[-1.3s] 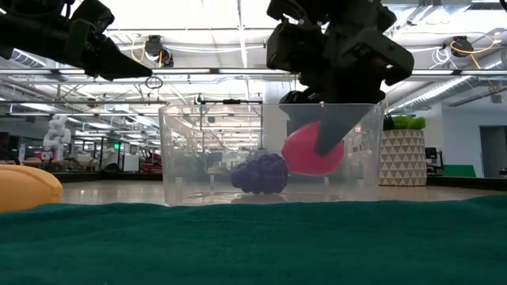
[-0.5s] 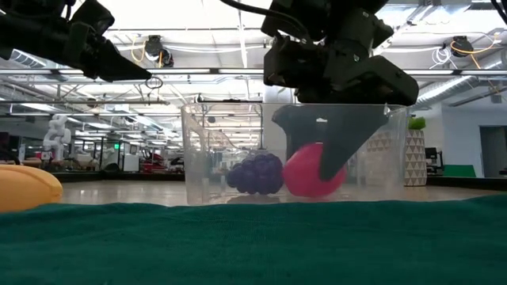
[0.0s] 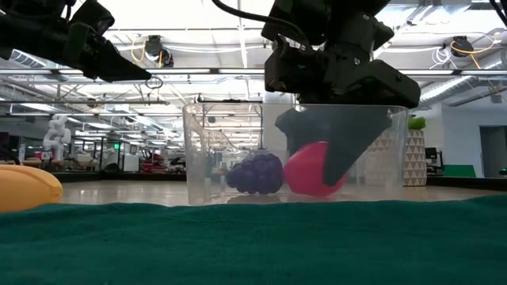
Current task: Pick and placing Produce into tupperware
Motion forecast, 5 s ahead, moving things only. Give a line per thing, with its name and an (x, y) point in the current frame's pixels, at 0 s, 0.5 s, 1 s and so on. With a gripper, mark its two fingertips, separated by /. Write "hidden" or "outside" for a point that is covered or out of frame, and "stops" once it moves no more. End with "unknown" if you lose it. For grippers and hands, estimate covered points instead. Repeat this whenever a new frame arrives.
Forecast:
robot's right gripper: (318, 200)/(291, 198) (310, 193)/(285, 192) (317, 178)/(291, 180) (314, 163)/(289, 166) (310, 159)/(291, 162) (300, 143)/(289, 146) (296, 144)/(292, 145) (294, 145)/(294, 145) (285, 112)/(285, 112) (278, 47)/(278, 47) (281, 27)/(281, 27)

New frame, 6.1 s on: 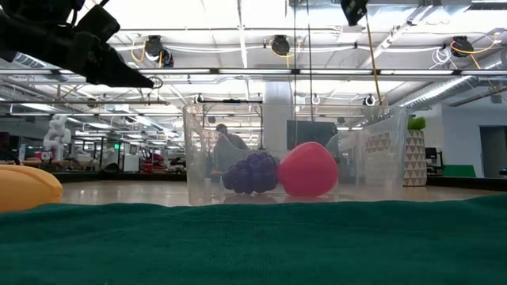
robot's left gripper: (154, 85)/(154, 85) (156, 85)/(156, 85) (156, 84)/(156, 84) (156, 84)/(156, 84) (156, 84)/(156, 84) (156, 84)/(156, 84) (156, 84)/(156, 84) (151, 60)/(151, 59) (151, 32)/(151, 32) (149, 5)/(148, 5) outside
robot's right gripper: outside (346, 6)/(346, 6) (358, 30)/(358, 30) (360, 50)/(360, 50) (367, 54)/(367, 54) (376, 42)/(376, 42) (378, 43)/(378, 43) (378, 51)/(378, 51) (379, 54)/(379, 54) stops

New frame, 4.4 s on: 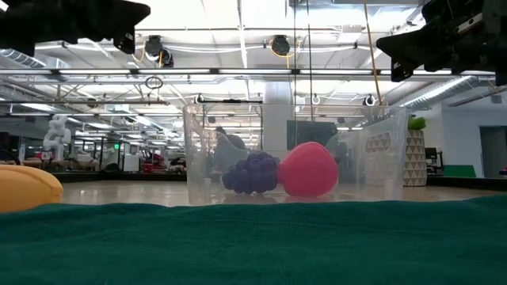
robot's left gripper: (149, 9)/(148, 8) outside outside outside outside outside outside outside outside outside outside

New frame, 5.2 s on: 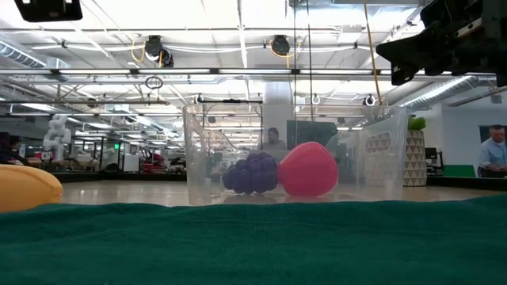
yellow toy bananas: (19, 188) (19, 188) (19, 188) (19, 188) (19, 188) (19, 188) (19, 188) (15, 188) (13, 187) (16, 188) (22, 170)
robot's left gripper: (57, 4)/outside (20, 60)/outside (24, 67)/outside (17, 95)/outside (15, 119)/outside (18, 140)/outside (29, 151)/outside outside outside (2, 212)/outside outside

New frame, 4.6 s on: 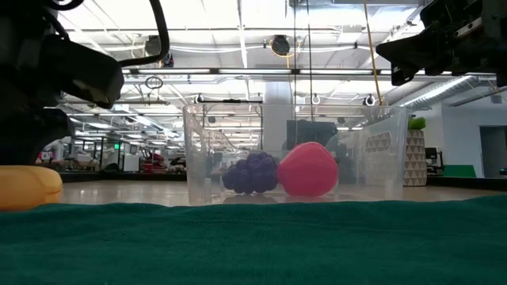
yellow toy bananas: (17, 188) (23, 166) (29, 143) (55, 109) (75, 87) (100, 54) (127, 16) (130, 16) (136, 6) hidden hidden
robot's left gripper: (2, 212)/outside outside (12, 165)/outside (59, 124)/(30, 108) (79, 108)/(54, 94) (107, 75)/(85, 60) (134, 32)/(119, 15) (132, 37)/(121, 21) (153, 11)/outside outside outside

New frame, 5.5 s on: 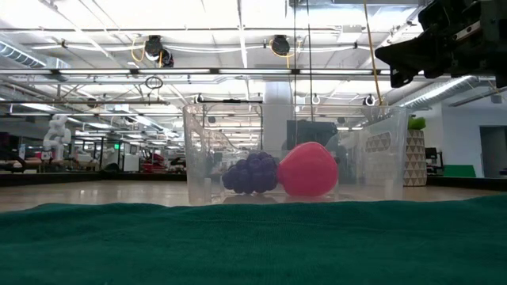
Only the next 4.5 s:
yellow toy bananas: hidden hidden hidden hidden hidden hidden (239, 10) (261, 28) (274, 17) (275, 48)
robot's left gripper: outside outside outside outside outside outside (249, 19)/(239, 0) (264, 49)/(256, 31) (273, 42)/(270, 24) (270, 55)/(269, 37)

